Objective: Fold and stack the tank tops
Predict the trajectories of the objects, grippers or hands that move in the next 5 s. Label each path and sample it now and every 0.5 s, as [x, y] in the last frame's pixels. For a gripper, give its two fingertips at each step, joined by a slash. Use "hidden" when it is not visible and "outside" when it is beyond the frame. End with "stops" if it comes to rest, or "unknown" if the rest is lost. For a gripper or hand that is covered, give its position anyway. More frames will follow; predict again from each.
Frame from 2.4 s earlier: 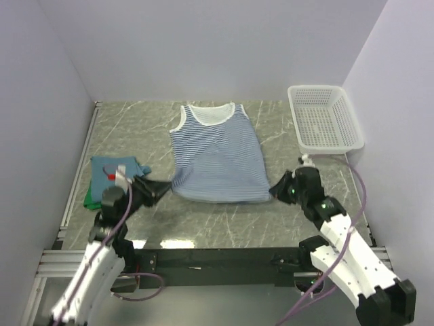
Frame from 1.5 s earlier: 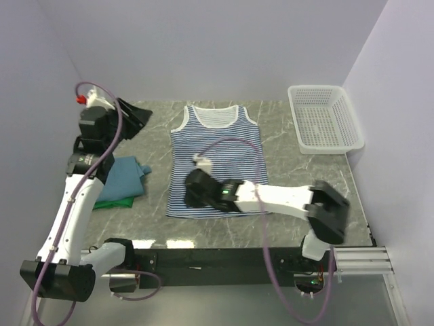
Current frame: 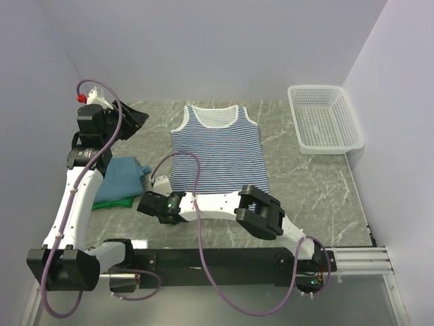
blue and white striped tank top: [217, 165] [223, 165] [225, 167] [225, 168] [221, 170] [214, 173] [219, 173] [221, 173] [222, 173] [222, 173] [217, 176]
robot's left gripper: [139, 122]/[147, 115] [151, 140]/[157, 134] [165, 149]/[172, 143] [166, 151]/[173, 146] [166, 148]/[166, 148] [160, 142]/[160, 142] [175, 131]/[175, 131] [201, 133]/[201, 133] [199, 136]/[209, 132] [194, 132]/[195, 131] [189, 144]/[190, 143]
robot's right gripper: [167, 214]/[170, 213] [196, 222]/[196, 222] [196, 227]/[196, 227] [187, 225]/[187, 225] [181, 229]/[181, 229] [171, 232]/[171, 232] [193, 219]/[193, 219] [217, 222]/[217, 222] [221, 224]/[226, 224] [214, 212]/[219, 212] [197, 224]/[202, 223]

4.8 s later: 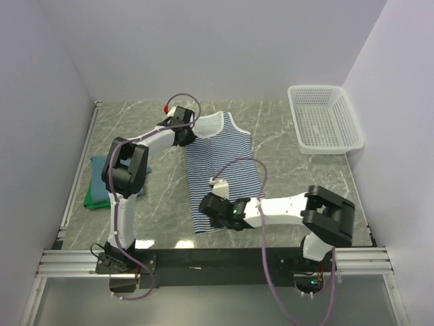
blue and white striped tank top: [222, 173] [210, 179] [209, 180] [208, 180] [208, 180] [208, 180] [208, 180] [208, 180] [212, 180] stops
robot's left gripper: [191, 141]/[192, 141] [185, 143]/[187, 142] [179, 130]/[188, 126] [212, 144]/[221, 142] [236, 184]/[245, 184] [234, 215]/[243, 216] [237, 225]/[246, 226] [241, 229]/[241, 229] [242, 237]/[242, 237] [241, 240]/[248, 243] [237, 241]/[243, 243]
robot's right gripper: [211, 219]/[216, 218] [180, 227]/[185, 225] [186, 201]/[196, 200] [255, 148]/[263, 151] [261, 141]/[268, 144] [247, 148]/[255, 151] [250, 148]/[251, 148] [251, 148]/[251, 148] [259, 155]/[259, 155] stops

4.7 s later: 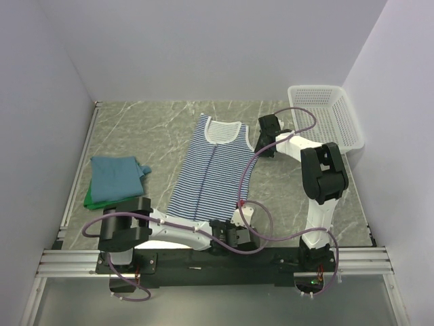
blue and white striped tank top: [213, 180] [213, 180] [215, 180] [219, 180] [217, 182] [213, 183] [211, 184] [210, 184] [210, 184] [214, 175] [218, 166]
robot's left gripper: [236, 241]/[242, 243] [235, 239]/[241, 242] [239, 241]/[239, 241] [236, 240]/[236, 240] [215, 235]/[215, 235] [204, 236]/[204, 236] [199, 235]/[199, 235] [192, 235]/[199, 234] [186, 186]/[193, 183] [190, 162]/[195, 160] [192, 153]/[200, 150]
robot's right gripper: [260, 155]/[260, 155] [260, 155]/[260, 155] [263, 156]/[263, 156] [270, 154]/[270, 154] [248, 145]/[248, 145] [234, 144]/[234, 144] [233, 145]/[233, 145] [228, 140]/[234, 142] [244, 150]/[250, 152] [245, 143]/[246, 143] [237, 123]/[243, 124]

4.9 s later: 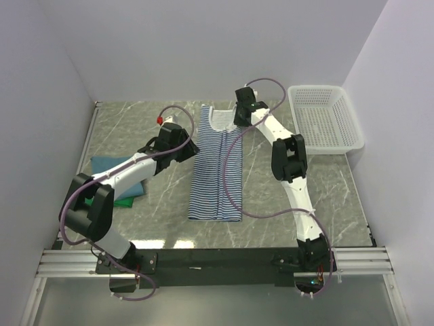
blue and white striped tank top: [218, 166] [218, 166] [218, 166] [218, 166] [218, 167] [219, 175] [218, 172] [217, 159] [217, 154] stops
robot's left gripper: [193, 153]/[199, 150] [186, 181]/[193, 177] [184, 212]/[192, 209] [184, 214]/[190, 212] [190, 213]/[192, 213] [196, 228]/[196, 228] [202, 213]/[202, 213] [195, 176]/[195, 176] [190, 152]/[202, 145] [198, 154]/[204, 152] [219, 173]/[220, 173]
robot's right gripper: [238, 124]/[241, 125] [252, 132]/[263, 134] [249, 202]/[259, 204] [237, 215]/[247, 216] [236, 218]/[241, 219] [244, 230]/[244, 230] [240, 215]/[240, 215] [241, 184]/[241, 184] [235, 148]/[245, 150] [234, 170]/[241, 170] [233, 174]/[235, 175]

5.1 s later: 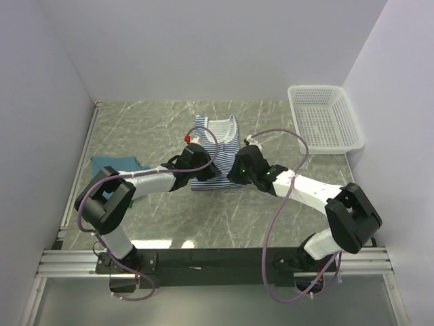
blue and white striped tank top: [217, 154] [218, 156] [217, 156] [217, 156] [218, 156] [220, 159] [220, 159] [220, 159] [220, 161] [220, 169] [219, 176]
robot's left gripper: [220, 173]/[221, 173] [216, 184]/[216, 184] [214, 184]/[215, 183] [209, 181]/[210, 181] [204, 183]/[205, 182] [194, 180]/[201, 177] [190, 195]/[198, 191] [195, 193]/[201, 189] [198, 194]/[198, 194] [198, 216]/[198, 216] [197, 203]/[197, 203]
robot's right gripper: [228, 176]/[229, 176] [239, 191]/[239, 191] [230, 182]/[230, 182] [227, 180]/[227, 180] [237, 185]/[237, 185] [246, 185]/[249, 187] [248, 191]/[254, 194] [244, 191]/[249, 194] [244, 193]/[244, 193] [247, 216]/[247, 216] [250, 201]/[250, 201]

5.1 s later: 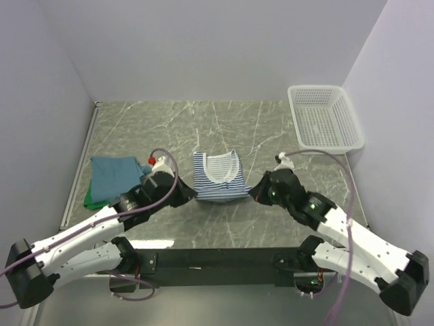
blue and white striped tank top: [219, 178] [218, 170] [218, 164] [218, 164] [219, 164] [213, 166] [205, 168] [199, 171] stops
robot's left gripper: [196, 192]/[196, 192] [192, 153]/[192, 153] [177, 146]/[186, 139] [182, 175]/[194, 167] [190, 172]/[200, 166] [200, 168]/[205, 165] [191, 168]/[191, 168] [181, 174]/[181, 174] [181, 174]/[181, 174] [182, 172]/[182, 172] [173, 160]/[173, 160]
robot's right gripper: [251, 191]/[251, 191] [243, 152]/[243, 152] [242, 147]/[250, 150] [230, 159]/[238, 160] [234, 165]/[242, 166] [236, 163]/[242, 164] [234, 163]/[243, 165] [224, 167]/[235, 170] [210, 172]/[220, 174] [211, 175]/[211, 175] [204, 164]/[204, 164]

